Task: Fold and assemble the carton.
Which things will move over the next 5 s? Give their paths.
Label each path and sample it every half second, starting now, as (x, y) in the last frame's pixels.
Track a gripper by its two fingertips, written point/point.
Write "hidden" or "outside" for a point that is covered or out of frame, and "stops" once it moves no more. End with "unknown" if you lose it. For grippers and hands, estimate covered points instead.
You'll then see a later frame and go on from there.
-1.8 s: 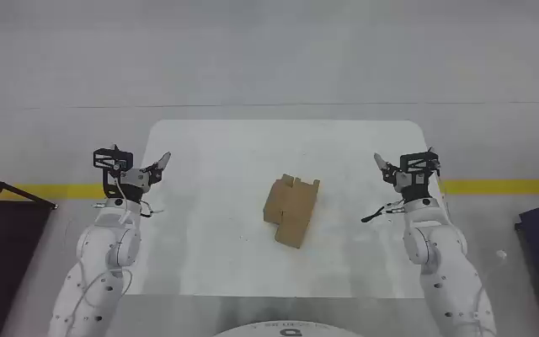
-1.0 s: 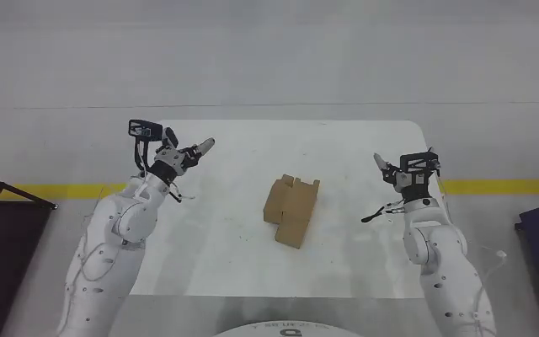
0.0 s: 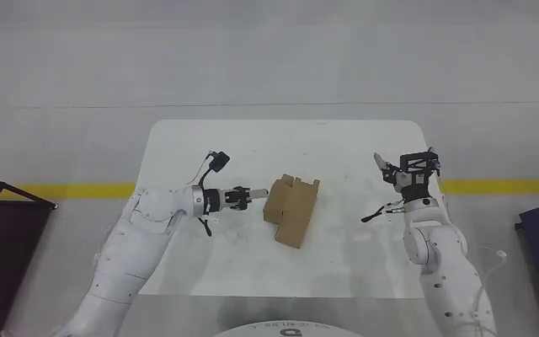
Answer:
brown cardboard carton: (291, 209) (291, 209) (293, 208) (295, 207) (296, 207) (296, 207) (297, 203) (298, 200) stops
left gripper: (268, 193)/(248, 200) (292, 222)/(268, 238) (291, 226)/(275, 238) (291, 230)/(283, 238) (296, 229)/(285, 240) (302, 227)/(285, 241) (299, 224)/(288, 234) (296, 221)/(291, 228) (295, 217)/(288, 225) (303, 215)/(284, 229) (308, 215)/(286, 234)
right gripper: (375, 153)/(432, 147) (375, 153)/(432, 147) (375, 153)/(432, 147) (375, 153)/(432, 147) (375, 153)/(432, 147) (375, 153)/(432, 147) (373, 154)/(429, 147) (369, 161)/(420, 154) (359, 190)/(395, 178) stops

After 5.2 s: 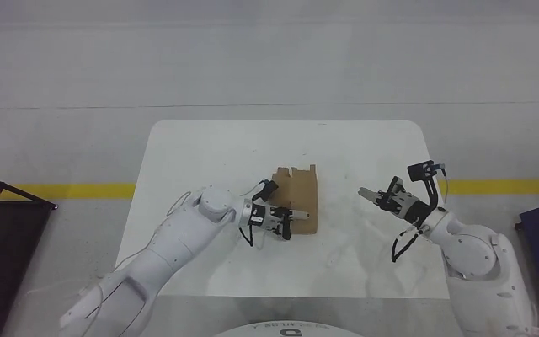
brown cardboard carton: (296, 198) (304, 195) (302, 194) (302, 195) (303, 195) (306, 194) (309, 187) (314, 175) (315, 176) (311, 181) (308, 188)
left gripper: (309, 216)/(288, 236) (301, 220)/(296, 227) (302, 217)/(297, 225) (303, 216)/(298, 224) (303, 213)/(298, 221) (302, 213)/(297, 222) (293, 204)/(287, 216) (261, 181)/(256, 200) (254, 179)/(247, 197) (253, 178)/(245, 197) (240, 174)/(234, 194)
right gripper: (359, 190)/(395, 178) (359, 190)/(395, 178) (358, 208)/(378, 204) (362, 215)/(367, 228) (339, 210)/(342, 224) (322, 211)/(325, 220) (322, 212)/(325, 217) (328, 207)/(332, 211) (330, 210)/(334, 213) (331, 222)/(335, 220) (332, 227)/(336, 223)

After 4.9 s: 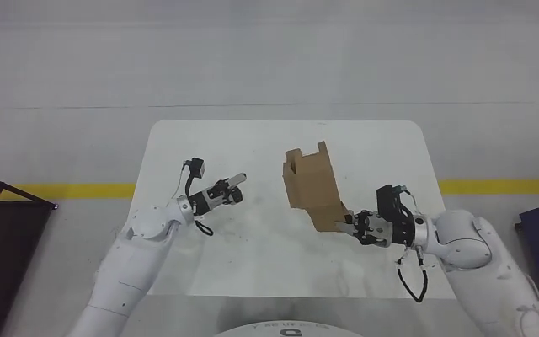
brown cardboard carton: (312, 186) (292, 195) (296, 193) (306, 189) (316, 185) (312, 187) (299, 214) (303, 201) (307, 175) (303, 158) (294, 158)
left gripper: (246, 175)/(238, 195) (219, 169)/(214, 191) (217, 167)/(213, 189) (223, 167)/(216, 188) (228, 167)/(220, 187) (230, 167)/(220, 188) (229, 166)/(221, 187) (231, 164)/(224, 185) (242, 164)/(234, 183) (255, 165)/(245, 182) (256, 156)/(218, 148)
right gripper: (335, 225)/(339, 222) (318, 233)/(323, 229) (325, 228)/(329, 223) (338, 218)/(340, 214) (350, 209)/(350, 206) (350, 212)/(350, 208) (343, 226)/(342, 223) (344, 217)/(345, 213) (342, 198)/(344, 195) (334, 186)/(334, 183) (325, 184)/(326, 181)

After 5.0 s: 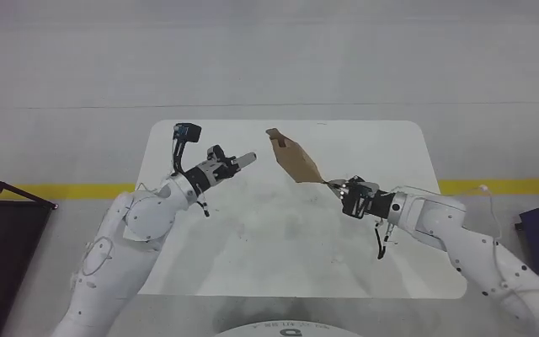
brown cardboard carton: (294, 158) (290, 160) (285, 164) (280, 169) (279, 172) (278, 175) (278, 172) (278, 170) (281, 175) (287, 176) (289, 174)
left gripper: (256, 156)/(218, 148) (259, 158)/(217, 143) (269, 189)/(229, 149) (274, 192)/(241, 152) (279, 190)/(256, 157) (283, 188)/(268, 161) (282, 187)/(267, 161) (281, 188)/(266, 161) (280, 192)/(269, 162) (278, 191)/(271, 159) (268, 184)/(243, 150)
right gripper: (325, 184)/(326, 181) (321, 185)/(322, 182) (316, 188)/(317, 186) (310, 191)/(311, 189) (306, 193)/(307, 191) (303, 194)/(304, 192) (303, 194)/(304, 192) (302, 194)/(303, 192) (304, 196)/(305, 193) (309, 194)/(310, 191) (310, 195)/(311, 192)

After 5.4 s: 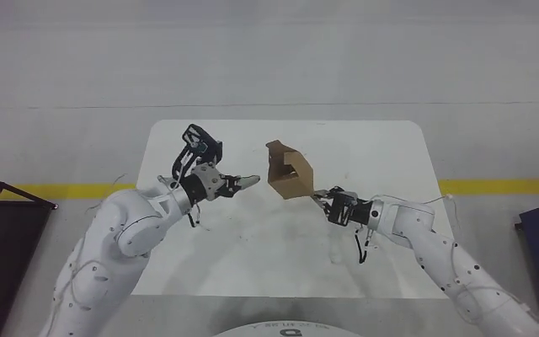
brown cardboard carton: (290, 172) (291, 176) (288, 177) (287, 177) (287, 176) (286, 175) (280, 180) stops
left gripper: (259, 178)/(220, 143) (252, 169)/(214, 141) (259, 168)/(221, 142) (263, 165)/(226, 141) (265, 161)/(230, 140) (267, 157)/(234, 140) (271, 163)/(236, 144) (274, 163)/(240, 142) (276, 164)/(242, 140) (266, 169)/(230, 148) (259, 160)/(223, 135)
right gripper: (311, 196)/(312, 193) (313, 201)/(315, 196) (310, 202)/(312, 198) (308, 202)/(311, 198) (307, 201)/(310, 197) (307, 201)/(309, 196) (304, 204)/(306, 199) stops

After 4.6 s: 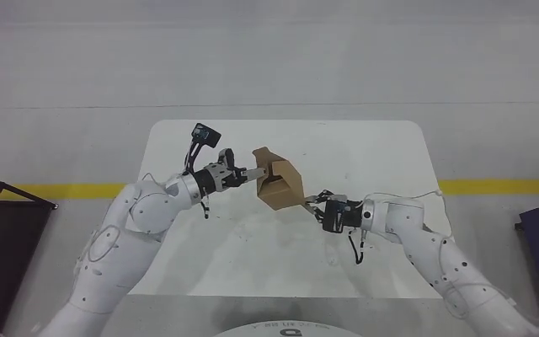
brown cardboard carton: (279, 179) (281, 181) (281, 184) (280, 195) (281, 200) (284, 217) (293, 223) (295, 218) (289, 204) (287, 193) (286, 191)
left gripper: (264, 171)/(229, 150) (257, 158)/(221, 132) (260, 148)/(219, 119) (270, 171)/(239, 129) (270, 184)/(247, 136) (274, 204)/(258, 151) (271, 192)/(249, 145) (270, 187)/(247, 142) (276, 199)/(255, 150) (282, 209)/(263, 157) (284, 211)/(266, 160)
right gripper: (302, 205)/(304, 200) (304, 206)/(305, 201) (305, 208)/(306, 203) (306, 210)/(307, 205) (306, 210)/(308, 205) (307, 208)/(308, 203) (309, 207)/(309, 202) (308, 203)/(308, 197) (306, 196)/(306, 191) stops

